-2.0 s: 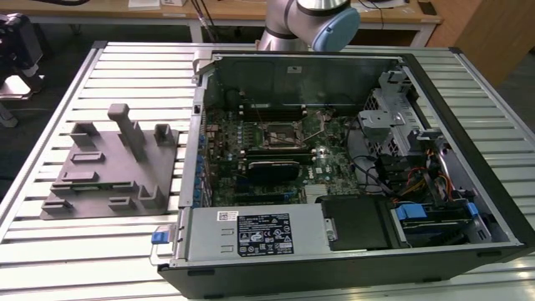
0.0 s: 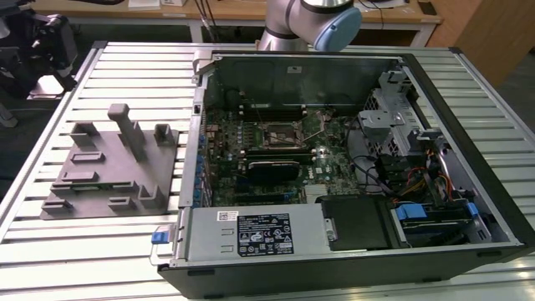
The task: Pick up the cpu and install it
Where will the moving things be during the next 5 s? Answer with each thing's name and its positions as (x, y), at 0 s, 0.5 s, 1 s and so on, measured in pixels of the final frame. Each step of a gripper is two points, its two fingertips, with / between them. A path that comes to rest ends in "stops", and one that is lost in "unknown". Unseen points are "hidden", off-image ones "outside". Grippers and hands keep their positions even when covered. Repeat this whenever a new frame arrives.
silver CPU chip: (48, 88) (57, 87) (66, 87) (74, 87) (83, 86) (92, 86) (101, 86) (110, 86) (118, 86) (129, 86) (140, 86)
gripper: (78, 97)/(48, 98) (88, 97)/(57, 98) (95, 97)/(65, 98) (103, 97)/(73, 98) (110, 97)/(80, 98) (119, 97)/(89, 98) (128, 97)/(98, 97) (135, 97)/(106, 97) (143, 96)/(114, 97) (152, 96)/(123, 97) (163, 96)/(134, 97)

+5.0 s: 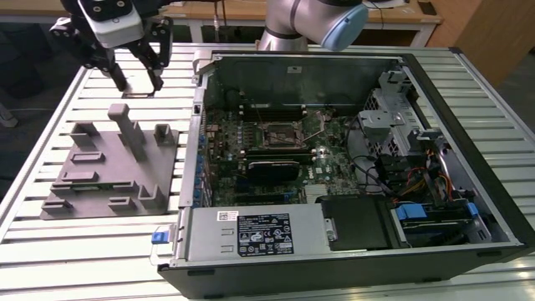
silver CPU chip: (140, 86) (152, 86) (162, 86) (174, 86) (186, 86) (197, 85) (208, 85) (219, 85) (227, 86) (235, 90) (241, 94)
gripper: (163, 96)/(134, 97) (173, 96)/(144, 97) (184, 96)/(155, 97) (196, 96)/(167, 96) (208, 96)/(179, 96) (218, 95)/(189, 96) (227, 95)/(199, 96) (237, 95)/(208, 96) (245, 96)/(218, 97) (253, 100)/(225, 100) (257, 104)/(230, 104)

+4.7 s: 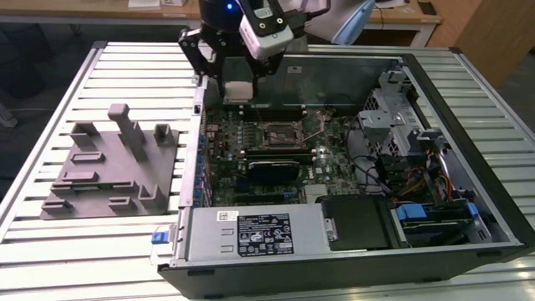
silver CPU chip: (238, 92) (242, 96) (247, 101) (251, 105) (255, 107) (261, 109) (267, 109) (273, 110) (279, 111) (282, 111) (284, 112)
gripper: (254, 101)/(227, 102) (258, 105)/(231, 106) (262, 109)/(235, 110) (265, 112)/(239, 113) (269, 115)/(243, 115) (274, 117)/(249, 117) (280, 118)/(256, 118) (285, 118)/(261, 118) (290, 118)/(266, 118) (293, 118)/(270, 118) (294, 118)/(272, 118)

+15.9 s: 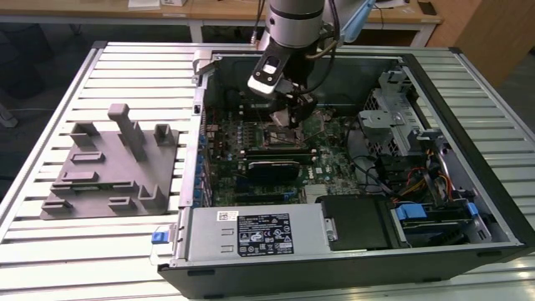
gripper: (291, 131)/(281, 117) (290, 132)/(282, 117) (289, 133)/(283, 118) (288, 134)/(283, 118) (287, 135)/(284, 119) (286, 137)/(284, 121) (286, 137)/(284, 122) (286, 138)/(284, 123) stops

